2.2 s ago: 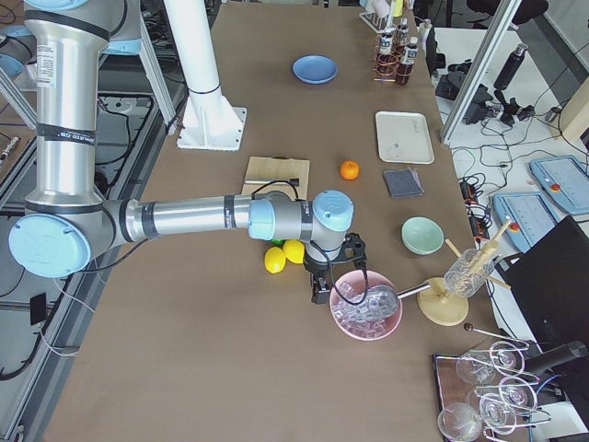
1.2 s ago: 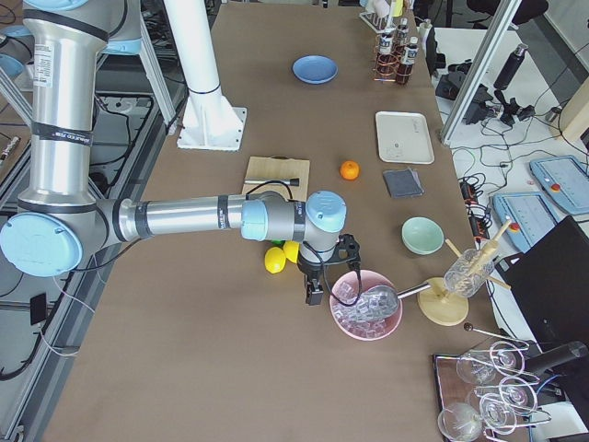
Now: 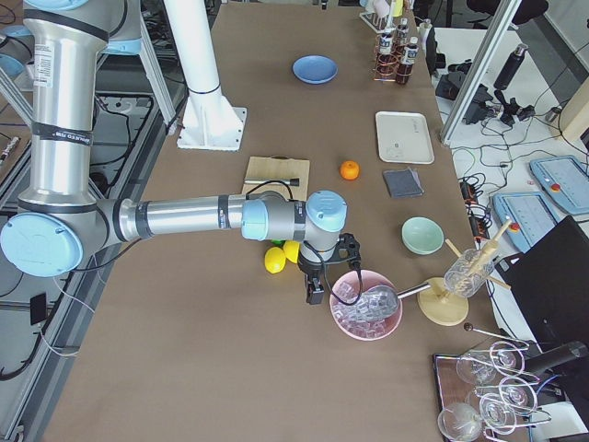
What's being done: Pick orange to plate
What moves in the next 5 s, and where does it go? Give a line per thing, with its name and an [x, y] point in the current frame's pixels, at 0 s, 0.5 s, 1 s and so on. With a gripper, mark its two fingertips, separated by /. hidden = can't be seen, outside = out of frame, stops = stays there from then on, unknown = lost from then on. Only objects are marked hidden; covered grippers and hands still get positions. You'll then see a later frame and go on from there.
blue plate: [315, 69] [315, 69] [315, 69] [315, 69] [315, 69] [317, 73] [323, 83] [329, 94] [318, 109] [304, 125] [302, 128]
robot's left gripper: [325, 4]/[323, 11] [322, 13]/[321, 20] [319, 26]/[318, 32] [316, 45]/[315, 51] [316, 55]/[315, 61] [316, 59]/[316, 61] [318, 60]/[318, 60] [322, 81]/[322, 81] [306, 106]/[306, 107] [297, 113]/[297, 113] [294, 114]/[294, 116]
robot's right gripper: [304, 270]/[310, 300] [304, 269]/[311, 299] [303, 266]/[310, 295] [303, 262]/[311, 291] [303, 262]/[310, 290] [304, 259]/[313, 287] [325, 229]/[332, 255] [343, 174]/[348, 196] [345, 155]/[350, 174] [352, 152]/[355, 170] [350, 159]/[352, 176]

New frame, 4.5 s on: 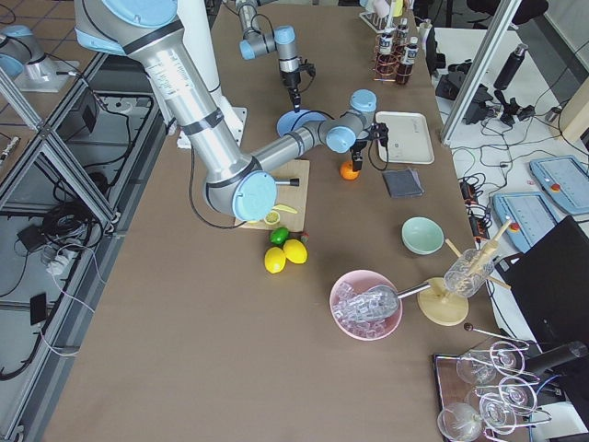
orange: [350, 170] [344, 160] [339, 150] [330, 140] [309, 135] [294, 132] stops
robot's left gripper: [296, 113]/[297, 113] [293, 114]/[294, 116] [296, 105]/[300, 112] [315, 80]/[317, 89] [327, 65]/[326, 75] [327, 64]/[327, 74] [328, 62]/[328, 72] [335, 38]/[334, 47] [338, 1]/[334, 8] outside outside
robot's right gripper: [352, 153]/[354, 171] [350, 159]/[352, 176] [348, 157]/[350, 171] [328, 126]/[328, 140] [302, 123]/[302, 135] [296, 126]/[295, 138] [301, 121]/[301, 137] [329, 144]/[332, 163] [334, 204]/[342, 228] [315, 250]/[323, 279] [302, 271]/[310, 302]

